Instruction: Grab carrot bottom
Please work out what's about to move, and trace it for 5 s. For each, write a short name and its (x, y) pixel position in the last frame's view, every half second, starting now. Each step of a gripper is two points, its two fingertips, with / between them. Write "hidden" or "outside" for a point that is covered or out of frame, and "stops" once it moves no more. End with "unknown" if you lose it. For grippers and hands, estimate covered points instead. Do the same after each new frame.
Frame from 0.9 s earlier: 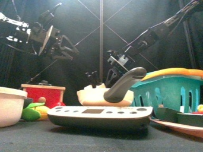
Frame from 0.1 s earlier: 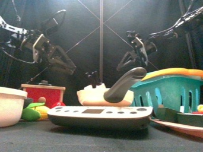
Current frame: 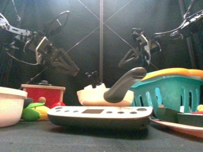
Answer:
left gripper: (75, 76)/(79, 70) (84, 77)/(88, 72) (84, 74)/(88, 68) (76, 61)/(80, 55) (65, 59)/(68, 53) (63, 60)/(66, 54) (62, 61)/(65, 55) stops
right gripper: (119, 65)/(121, 66) (126, 56)/(127, 57) (129, 43)/(131, 44) (134, 48)/(136, 49) (125, 54)/(129, 54) (117, 70)/(121, 71) (109, 86)/(114, 87) (105, 92)/(110, 93) (104, 86)/(109, 88) (104, 91)/(109, 93) (105, 97)/(111, 98)

